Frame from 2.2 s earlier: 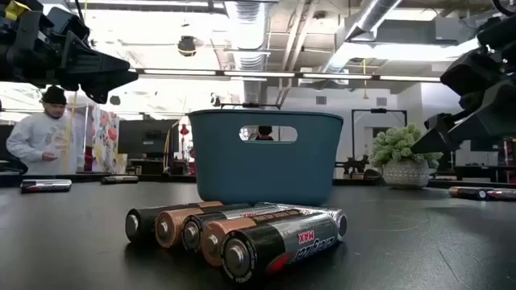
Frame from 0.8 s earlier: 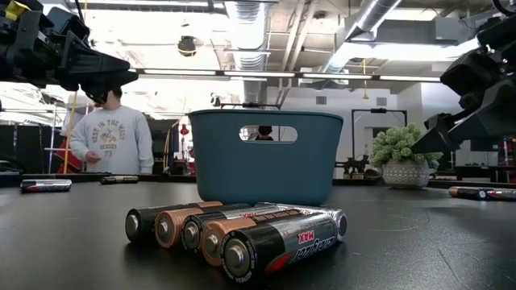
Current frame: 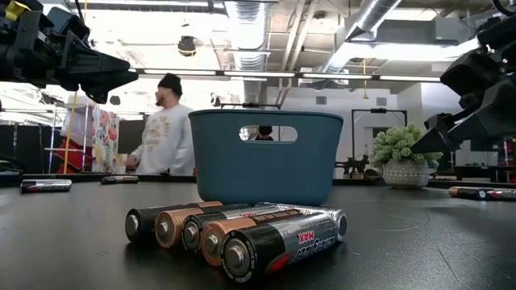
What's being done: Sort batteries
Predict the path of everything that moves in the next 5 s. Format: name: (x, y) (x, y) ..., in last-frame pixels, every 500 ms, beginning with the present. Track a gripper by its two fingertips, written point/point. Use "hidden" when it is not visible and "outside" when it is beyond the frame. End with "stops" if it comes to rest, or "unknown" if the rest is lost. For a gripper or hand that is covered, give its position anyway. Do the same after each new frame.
left gripper: (138, 77)/(130, 65) (138, 76)/(130, 62) (142, 73)/(139, 59) (167, 76)/(171, 67) (217, 88)/(223, 81) (238, 94)/(245, 89) (239, 97)/(245, 92) (226, 85)/(233, 79) (221, 73)/(229, 65) (216, 61)/(224, 52) (220, 76)/(229, 69)

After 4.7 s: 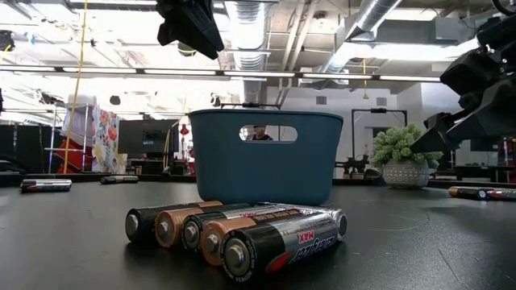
dark blue plastic basket: (265, 157) (265, 157) (265, 157) (265, 157) (265, 157) (263, 157) (244, 154) (222, 151) (224, 150) (226, 150) (224, 160)
left gripper: (215, 58)/(223, 48) (229, 89)/(238, 84) (258, 118)/(265, 114) (255, 119)/(263, 115) (225, 131)/(233, 127) (219, 145)/(224, 143) (215, 149)/(219, 147) (210, 150)/(214, 148) (210, 151)/(214, 149) (209, 151)/(215, 149) (217, 133)/(223, 130)

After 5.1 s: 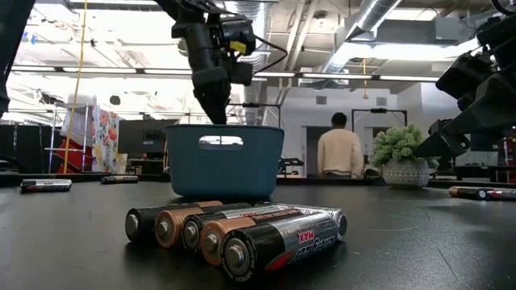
left gripper: (219, 128)/(225, 126) (223, 95)/(227, 92) (194, 84)/(198, 80) (166, 73)/(170, 68) (146, 82)/(150, 79) (154, 82)/(158, 79) (169, 78)/(173, 75) (174, 75)/(178, 69) (177, 72)/(182, 63) stops
right gripper: (414, 154)/(435, 85) (389, 110)/(415, 80) (359, 84)/(370, 47) (328, 57)/(325, 14) (315, 98)/(292, 58) outside outside outside outside outside outside

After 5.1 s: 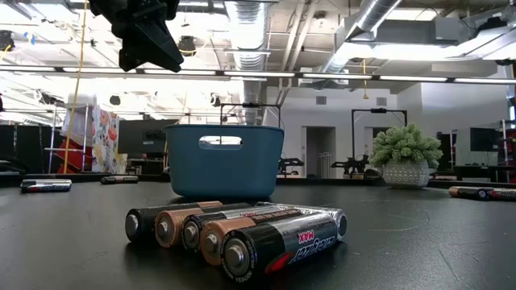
teal plastic basket: hidden hidden (385, 67) (378, 84) (365, 113) (353, 142) (346, 157) (344, 162) (346, 163) (349, 163) (351, 163)
left gripper: (177, 72)/(183, 61) (176, 76)/(181, 68) (174, 80)/(179, 75) (172, 83)/(176, 79) (169, 85)/(173, 81) (166, 87)/(169, 83) (164, 88)/(167, 84) (164, 89)/(167, 85) (162, 90)/(165, 86) (159, 92)/(163, 88) (157, 93)/(160, 90)
right gripper: outside outside (363, 68)/(360, 65) (358, 86)/(354, 83) (349, 116)/(346, 113) (340, 145)/(337, 143) (338, 160)/(335, 158) stops

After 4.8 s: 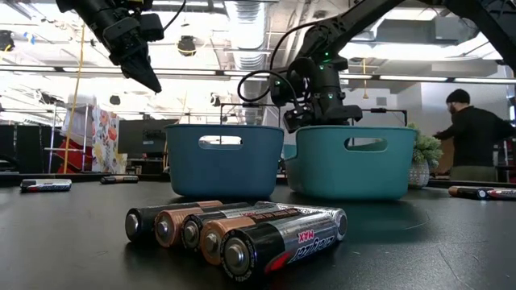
left gripper: (157, 93)/(161, 89) (156, 94)/(159, 91) (156, 94)/(159, 91) (156, 94)/(159, 91) (155, 95)/(159, 91) (160, 94)/(164, 89) (184, 86)/(189, 80) (205, 91)/(210, 85) (219, 114)/(224, 109) (230, 135)/(236, 131) (231, 148)/(237, 145)
right gripper: (339, 164)/(335, 161) (339, 164)/(335, 161) (333, 155)/(327, 152) (329, 144)/(322, 141) (364, 107)/(360, 102) (394, 79)/(391, 71) (400, 83)/(396, 72) (402, 87)/(397, 76) (396, 92)/(390, 82) (391, 96)/(383, 87) (384, 100)/(377, 92)

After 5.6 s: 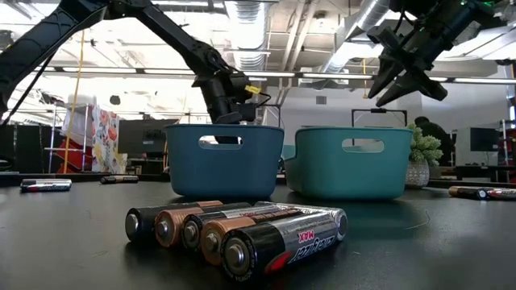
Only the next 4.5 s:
left gripper: (233, 164)/(239, 160) (231, 166)/(238, 163) (234, 164)/(240, 161) (228, 174)/(235, 171) (225, 176)/(231, 173) (222, 178)/(227, 176) (222, 173)/(227, 171) (233, 145)/(238, 142) (241, 128)/(247, 125) (244, 128)/(249, 125)
right gripper: (377, 106)/(368, 97) (371, 101)/(363, 92) (370, 101)/(362, 91) (370, 101)/(362, 91) (369, 100)/(361, 91) (369, 100)/(361, 90) (370, 100)/(361, 91) (376, 105)/(369, 97) (382, 109)/(376, 103) (385, 112)/(380, 106)

